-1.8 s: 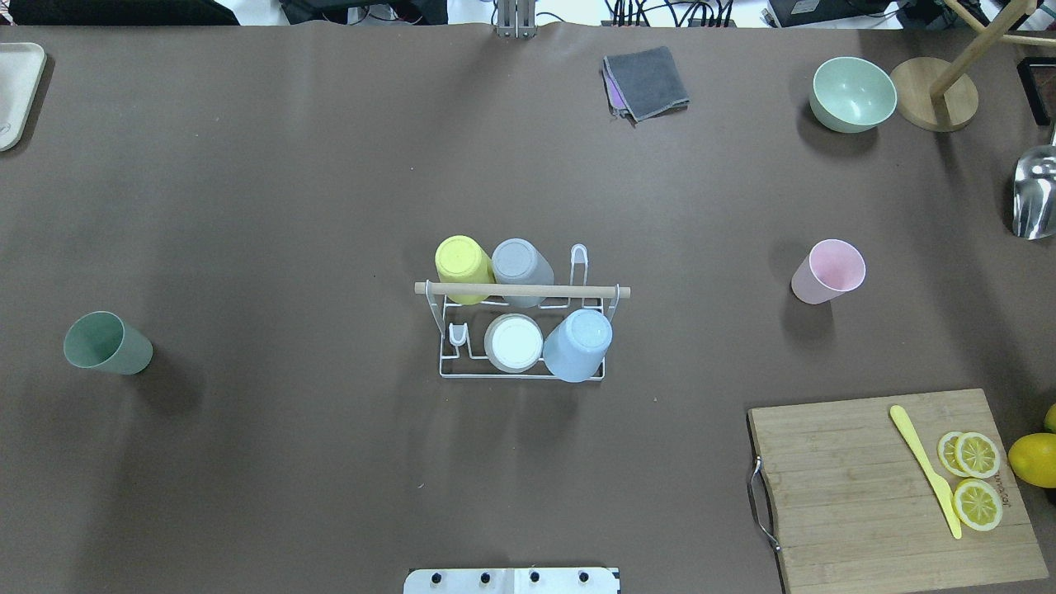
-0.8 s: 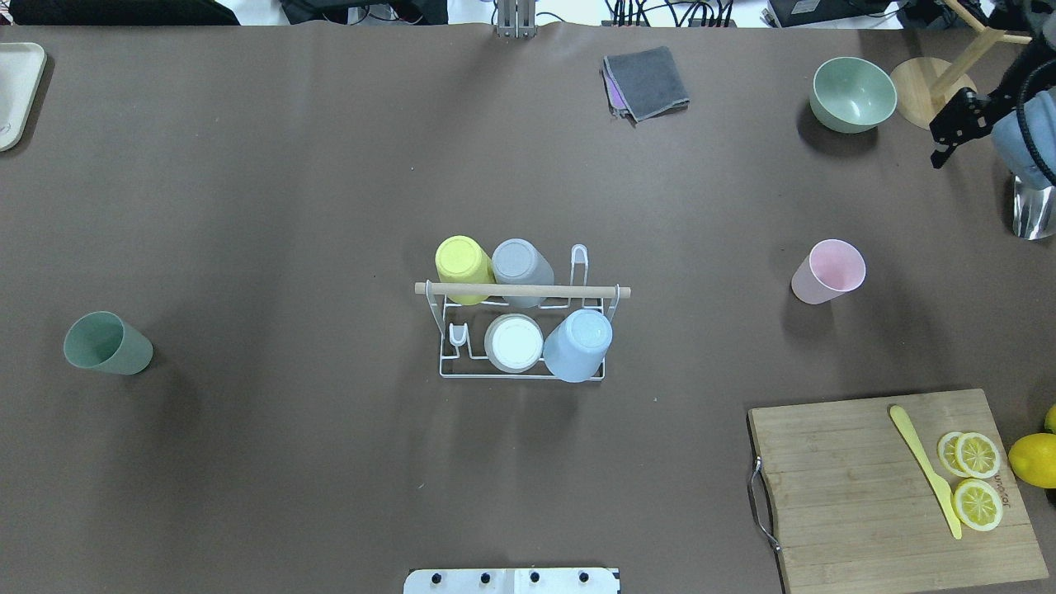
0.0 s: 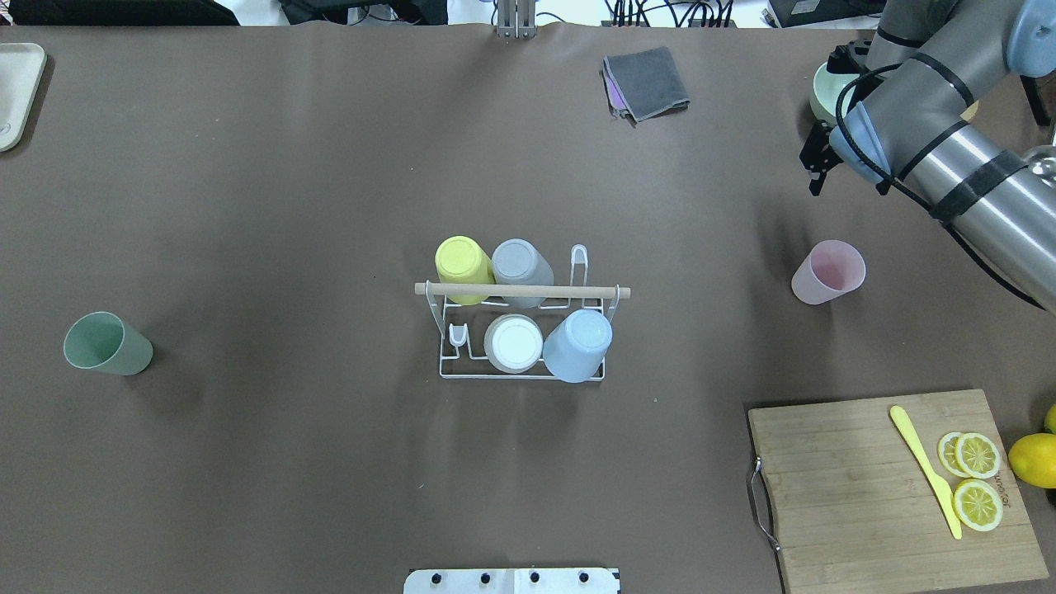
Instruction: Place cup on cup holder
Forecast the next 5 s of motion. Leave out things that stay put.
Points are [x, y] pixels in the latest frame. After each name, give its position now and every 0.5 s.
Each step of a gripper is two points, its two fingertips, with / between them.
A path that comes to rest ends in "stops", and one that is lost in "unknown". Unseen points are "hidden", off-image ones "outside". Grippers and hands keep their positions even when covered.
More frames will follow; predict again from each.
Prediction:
pink cup: [828, 271] [828, 271] [828, 271] [828, 271] [828, 271] [828, 271] [828, 271] [828, 271] [839, 248] [831, 215] [813, 182]
robot's left gripper: outside outside outside/[37, 149] [13, 188]/[90, 188] [60, 221]/[133, 218] [73, 273]/[143, 273] [72, 314]/[140, 316] [83, 331]/[150, 334] [85, 351]/[151, 354] [84, 368]/[134, 370] [87, 375]/[135, 375]
robot's right gripper: [816, 191]/[878, 189] [803, 202]/[863, 200] [800, 223]/[858, 217] [799, 241]/[857, 236] [796, 252]/[854, 249] [793, 260]/[851, 257] [788, 270]/[845, 268] [794, 275]/[838, 275] [806, 258]/[847, 258] [787, 210]/[821, 206] [773, 163]/[794, 161]

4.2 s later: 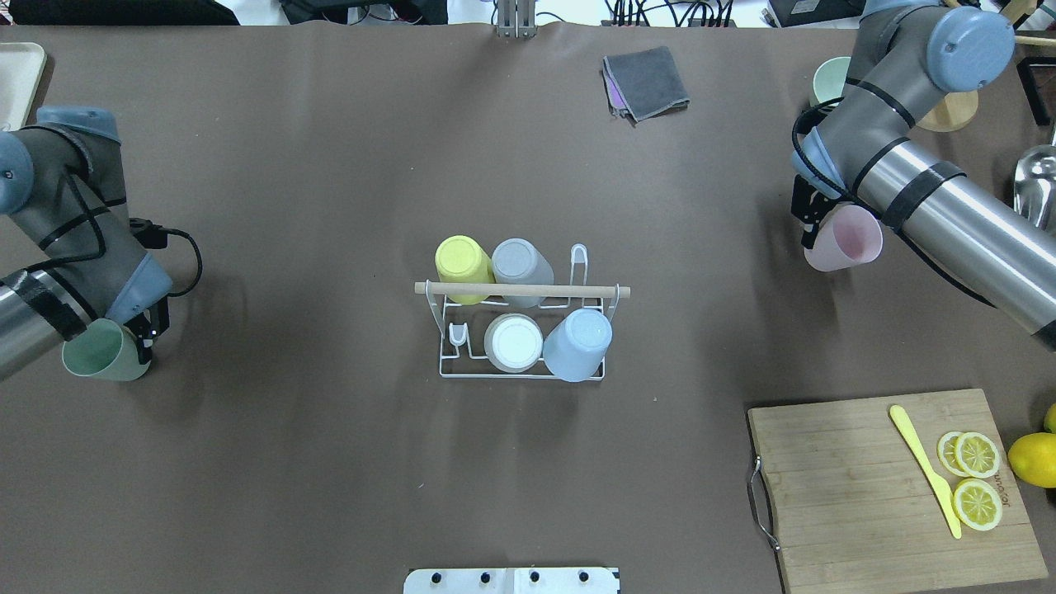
pink cup: [843, 238] [825, 204] [808, 171] [798, 144] [832, 129] [821, 134] [772, 160] [708, 192] [662, 209] [632, 211] [604, 223]
green cup: [106, 350] [97, 343] [88, 336] [70, 313] [40, 238] [26, 148] [21, 94] hidden hidden hidden hidden
robot's left gripper: [84, 355]/[148, 358] [82, 371]/[131, 373] [89, 373]/[136, 373] [69, 328]/[118, 323] [41, 248]/[87, 241] [26, 156]/[70, 146] [18, 43]/[57, 25] outside outside outside outside
robot's right gripper: [808, 244]/[848, 243] [777, 192]/[807, 188] [769, 153]/[785, 152] [775, 142]/[765, 135] [829, 136]/[794, 116] [841, 129]/[802, 95] [772, 181]/[741, 137] [712, 219]/[682, 173] [668, 231]/[636, 187] [639, 233]/[608, 187] [612, 244]/[581, 200]

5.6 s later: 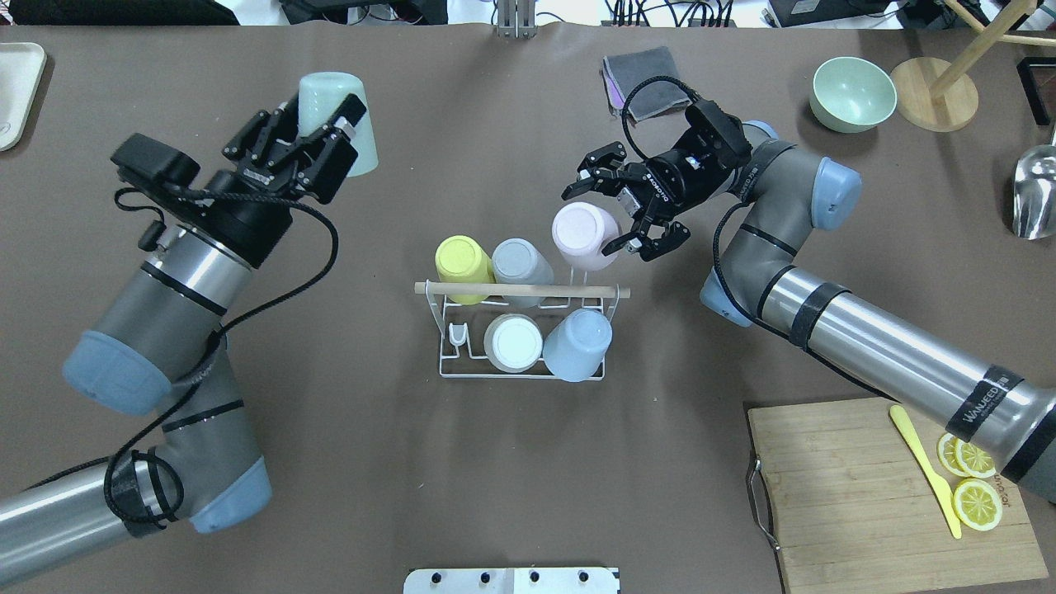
pink cup: [586, 236] [583, 266] stops
green cup: [337, 124] [400, 199] [442, 270] [445, 285] [444, 288] [447, 290] [449, 300] [460, 353] stops
robot's left gripper: [316, 89]/[356, 100] [386, 171]/[430, 189] [426, 239]/[471, 260] [432, 255]/[475, 276] [428, 258]/[471, 278] [433, 262]/[476, 282] [433, 262]/[476, 282] [416, 259]/[474, 288] [404, 243]/[466, 272] [305, 102]/[380, 126] outside
robot's right gripper: [599, 252]/[565, 203] [608, 246]/[566, 185] [645, 188]/[603, 132] [695, 90]/[649, 73] [693, 50]/[665, 89] [708, 133]/[712, 176] [757, 211]/[778, 237] [839, 239]/[878, 247] [924, 269]/[958, 243] [993, 254]/[1039, 230] [1054, 229]/outside

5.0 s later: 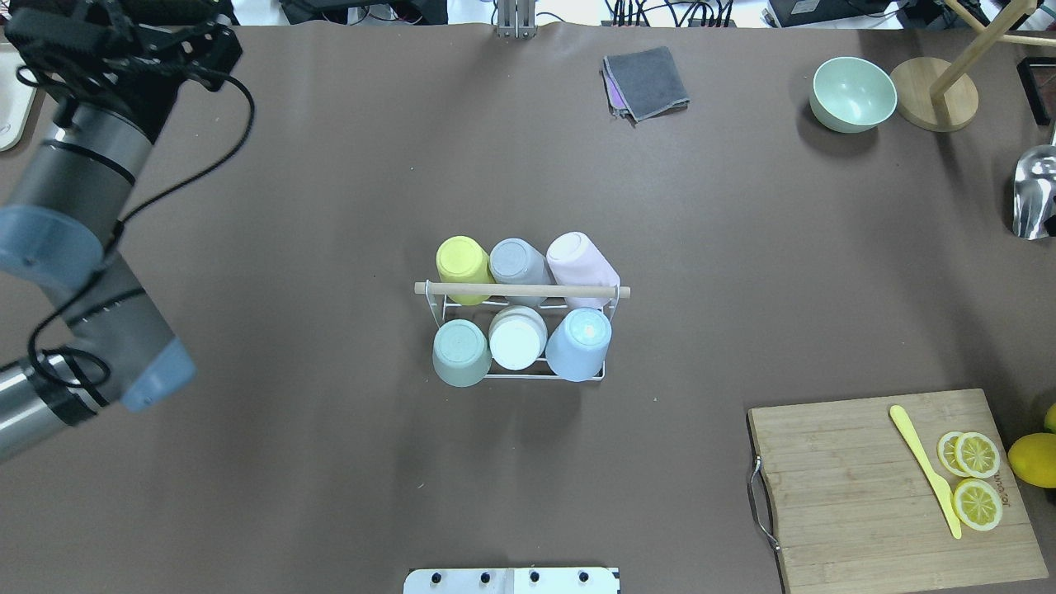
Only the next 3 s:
robot's left gripper: outside outside [78, 62]/[143, 79] [19, 142]/[81, 159] outside outside outside
robot's right gripper: [1054, 229]/outside outside outside outside outside stops

